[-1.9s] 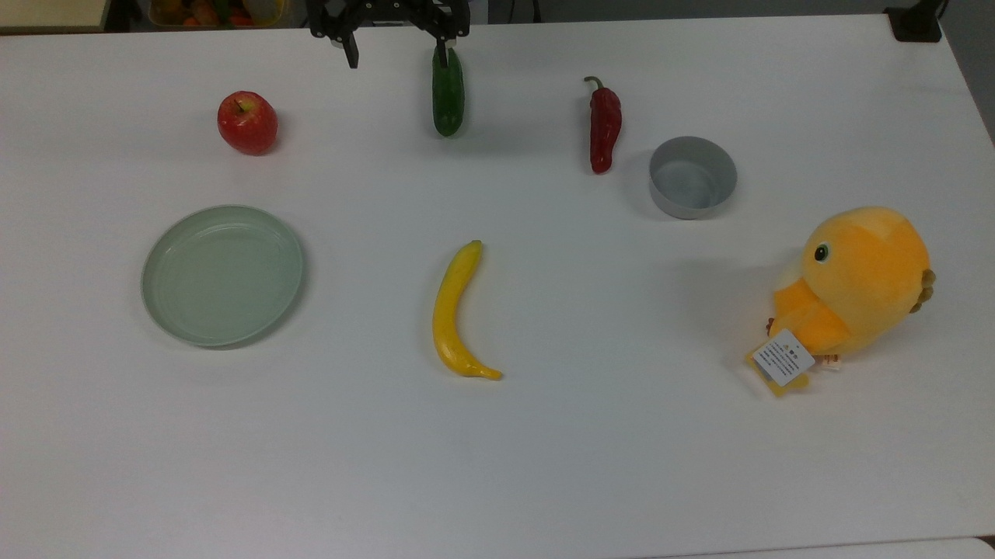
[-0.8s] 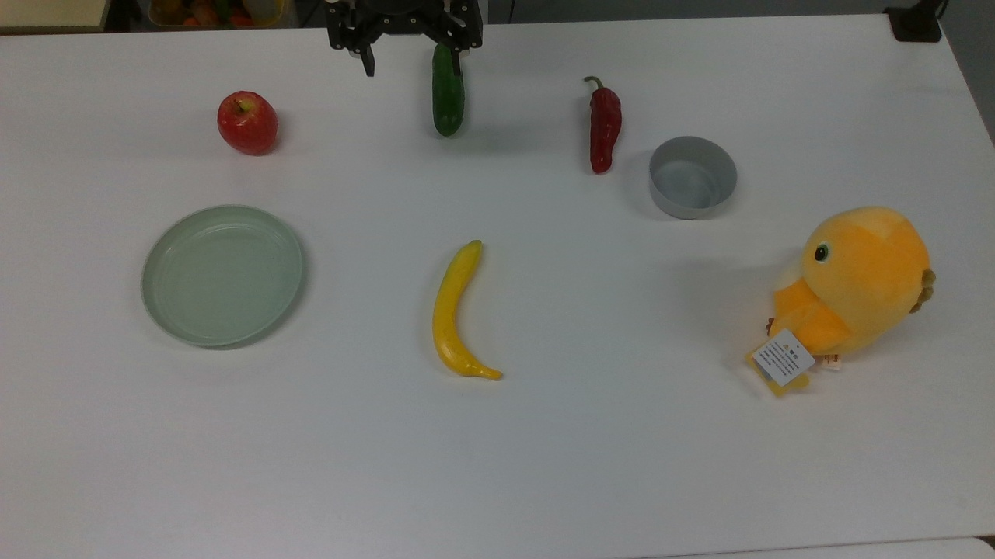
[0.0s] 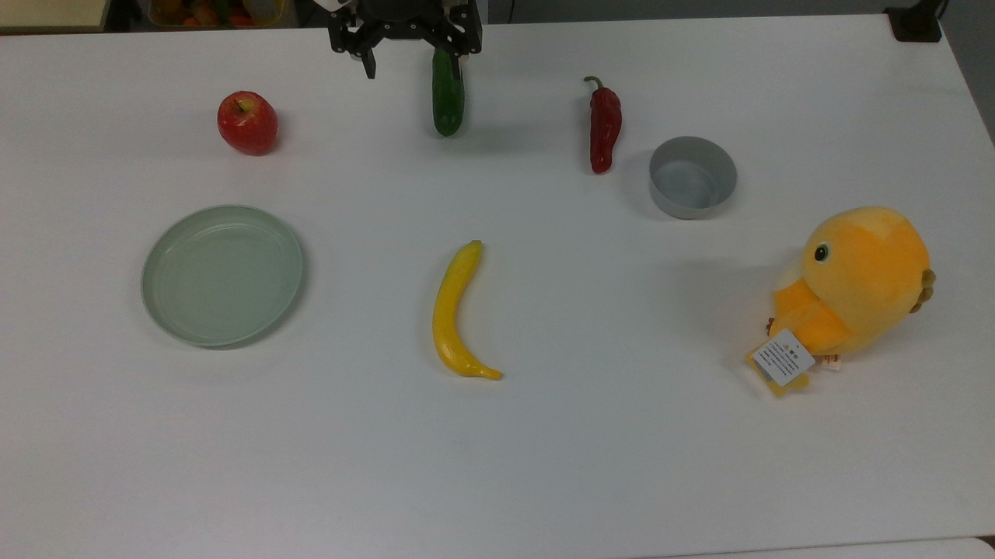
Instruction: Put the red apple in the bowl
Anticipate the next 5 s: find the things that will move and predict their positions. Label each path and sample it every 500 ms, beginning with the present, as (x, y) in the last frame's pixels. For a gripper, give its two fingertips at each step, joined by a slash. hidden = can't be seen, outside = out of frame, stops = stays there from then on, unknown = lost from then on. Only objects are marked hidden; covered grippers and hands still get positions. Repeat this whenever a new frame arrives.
red apple: (247, 123) (247, 123) (247, 123) (247, 123) (247, 123) (247, 123) (248, 123) (249, 129) (250, 149) (367, 178) (569, 170)
gripper: (376, 73)/(454, 73) (372, 72)/(450, 73) (338, 66)/(415, 71) (269, 58)/(341, 72) (191, 62)/(252, 82) (202, 112)/(262, 128) (218, 120)/(275, 133) (225, 127)/(272, 137) (222, 145)/(269, 158) (345, 174)/(392, 190) (544, 166)/(596, 178)

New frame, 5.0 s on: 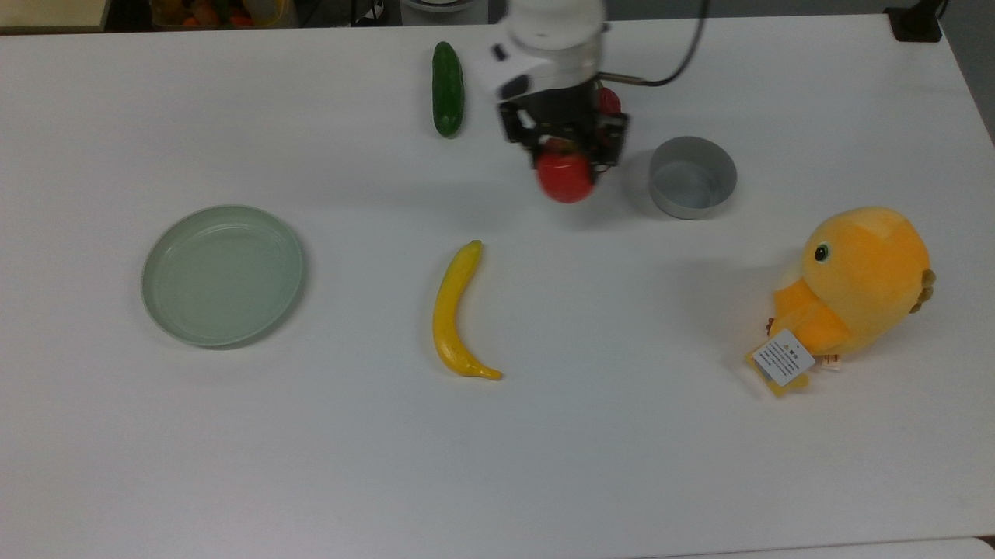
red apple: (566, 171) (686, 155) (703, 165) (691, 177) stops
gripper: (540, 166)/(591, 178) (666, 150)/(719, 158) (679, 167)/(732, 173) (664, 178)/(730, 186) (666, 175)/(736, 182) (569, 141)/(640, 155) (413, 127)/(486, 142) (362, 102)/(436, 116) (360, 100)/(433, 113) (359, 103)/(433, 113) (374, 107)/(448, 115)

